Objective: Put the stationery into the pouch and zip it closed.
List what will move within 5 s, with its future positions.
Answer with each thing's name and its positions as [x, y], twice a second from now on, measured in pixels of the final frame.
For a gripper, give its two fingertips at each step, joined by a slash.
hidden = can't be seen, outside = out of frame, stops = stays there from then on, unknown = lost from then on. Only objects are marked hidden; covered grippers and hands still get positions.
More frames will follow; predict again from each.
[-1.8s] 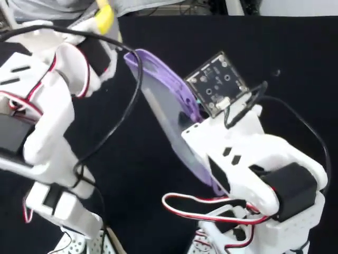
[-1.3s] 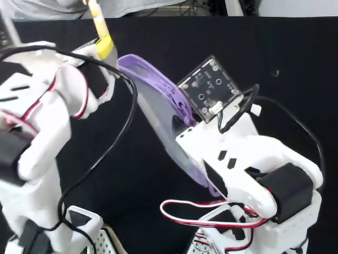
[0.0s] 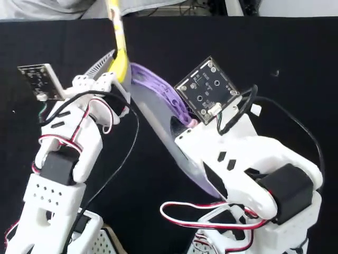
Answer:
purple mesh zipper pouch: [170, 124] [169, 124] [177, 121] [182, 119] [183, 119] [183, 120] [183, 122] [184, 125] stops
yellow pen: [117, 24] [94, 64] [95, 65] [95, 65] [95, 65] [95, 65] [95, 65] [92, 61] [85, 40] [81, 9] [98, 2]
left gripper: [115, 50]/[124, 49] [105, 62]/[128, 59] [74, 51]/[92, 44] [69, 46]/[86, 40] [78, 51]/[94, 46] [84, 61]/[99, 55] [89, 70]/[102, 66] [88, 63]/[97, 60] [83, 44]/[90, 42] [81, 15]/[89, 13] [95, 6]/[107, 4]
right gripper: [172, 116]/[187, 108] [172, 116]/[187, 108] [182, 112]/[196, 105] [187, 109]/[201, 103] [188, 109]/[202, 102] [188, 110]/[203, 104] [189, 112]/[203, 105] [191, 117]/[205, 110] [190, 119]/[204, 112] [187, 117]/[202, 111] [187, 117]/[202, 111]

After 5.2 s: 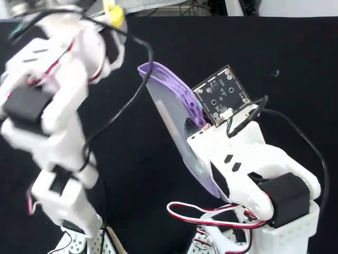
purple mesh zipper pouch: [183, 127] [168, 126] [163, 133] [163, 133] [166, 133] stops
yellow pen: [107, 3] [79, 9] [77, 11] [77, 26] [92, 35] [99, 46] [98, 91] [98, 119] stops
left gripper: [105, 8]/[118, 6] [77, 36]/[93, 33] [79, 35]/[95, 31] [86, 58]/[102, 54] [102, 71]/[117, 68] [112, 74]/[125, 71] [122, 78]/[132, 78] [107, 76]/[120, 75] [71, 67]/[90, 61] [68, 76]/[85, 69] [77, 87]/[93, 81]
right gripper: [187, 117]/[202, 111] [179, 128]/[193, 120] [176, 141]/[192, 133] [176, 141]/[191, 133] [179, 146]/[194, 137] stops

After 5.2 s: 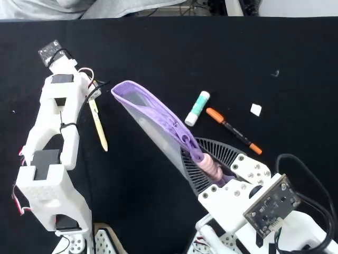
yellow pen: [97, 120] [97, 120] [97, 119] [99, 117] [85, 89] [72, 61] [73, 49] [83, 46] [106, 60] [129, 79] [144, 104]
left gripper: [82, 90]/[96, 83] [83, 92]/[97, 86] [84, 94]/[97, 89] [86, 97]/[94, 93] [65, 63]/[74, 58] [43, 28]/[54, 23] [39, 11]/[51, 6] [46, 7]/[60, 1] [78, 24]/[92, 16] [110, 48]/[123, 43] [119, 58]/[139, 54]
right gripper: [181, 147]/[195, 138] [181, 147]/[195, 138] [181, 147]/[195, 138] [181, 147]/[195, 138] [178, 145]/[192, 137] [176, 144]/[190, 136] stops

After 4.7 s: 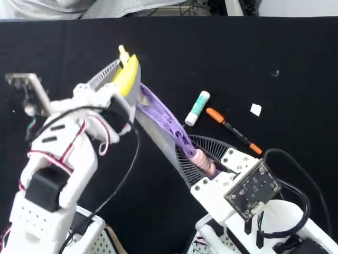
purple mesh zipper pouch: [163, 135] [163, 135] [186, 124] [240, 111] [269, 111] [272, 111] [272, 111] [266, 112] stops
yellow pen: [137, 87] [148, 115] [174, 119] [229, 108] [259, 106] [264, 106] [264, 106] [257, 105] stops
green and white glue stick: [198, 108] [198, 108] [198, 108] [198, 108] [198, 108] [201, 110] [210, 112] [212, 112] [213, 113] [210, 110] [203, 105]
orange and black marker: [234, 131] [234, 131] [234, 131] [234, 131] [234, 131] [235, 132] [240, 135] [242, 135] [243, 136] [244, 137] [244, 138]
left gripper: [120, 58]/[135, 55] [117, 58]/[141, 53] [99, 42]/[121, 32] [128, 55]/[147, 52] [166, 81]/[184, 81] [184, 97]/[200, 97] [195, 103]/[210, 103] [200, 95]/[217, 92] [204, 96]/[220, 92] [203, 95]/[218, 92] [199, 92]/[212, 91]
right gripper: [175, 143]/[189, 135] [175, 144]/[189, 136] [196, 132]/[213, 125] [246, 116]/[263, 115] [273, 110]/[288, 112] [277, 110]/[292, 111] [277, 110]/[292, 111] [271, 109]/[287, 110] [270, 110]/[284, 111] stops

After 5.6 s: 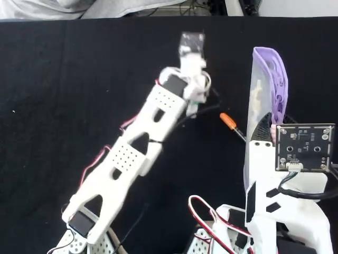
purple mesh zipper pouch: [266, 114] [232, 123] [199, 133] [171, 140] stops
yellow pen: [256, 108] [224, 119] [192, 130] [167, 139] stops
green and white glue stick: [195, 98] [138, 85] [81, 72] [47, 62] [104, 67] [139, 76] [130, 80] [112, 82] [99, 82] [108, 75] [117, 80]
left gripper: [193, 88]/[204, 89] [125, 68]/[140, 63] [57, 47]/[76, 38] [15, 32]/[43, 19] [83, 35]/[112, 26] [126, 47]/[151, 41] [114, 53]/[139, 47] [90, 57]/[116, 50] [74, 59]/[100, 52] [84, 54]/[109, 49] [93, 59]/[118, 55]
right gripper: [270, 112]/[285, 114] [241, 128]/[256, 126] [212, 145]/[227, 138] [188, 158]/[204, 148] [188, 158]/[203, 149] [187, 159]/[202, 149] [187, 159]/[202, 149] [188, 159]/[202, 148] [188, 158]/[202, 148] stops

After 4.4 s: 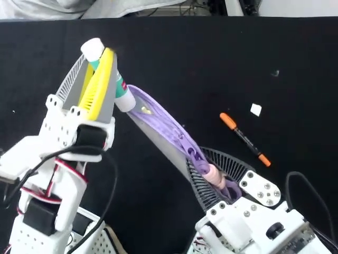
purple mesh zipper pouch: [170, 139] [170, 139] [173, 139] [174, 141] [180, 137] [186, 133] [208, 131] [254, 134] [286, 132] [294, 131] [294, 132]
yellow pen: [167, 139] [167, 139] [170, 142] [171, 143] [176, 139] [181, 136] [202, 133] [246, 133] [277, 129] [285, 131] [285, 134]
green and white glue stick: [108, 75] [108, 76] [151, 96] [154, 102] [168, 120] [183, 138] [206, 151] [242, 157] [267, 157] [274, 159] [274, 160]
left gripper: [84, 54]/[109, 48] [83, 56]/[108, 50] [134, 74]/[158, 76] [140, 81]/[165, 87] [121, 74]/[149, 77] [101, 67]/[133, 67] [95, 57]/[127, 53] [108, 43]/[137, 31] [143, 53]/[168, 46] [184, 83]/[205, 81] [215, 108]/[232, 102]
right gripper: [186, 157]/[200, 147] [186, 157]/[200, 147] [186, 153]/[202, 144] [186, 152]/[203, 145] [193, 150]/[209, 143] [199, 148]/[216, 140] [220, 147]/[237, 142] [261, 149]/[280, 151] [291, 137]/[311, 142] [301, 129]/[320, 134] [302, 128]/[321, 133]

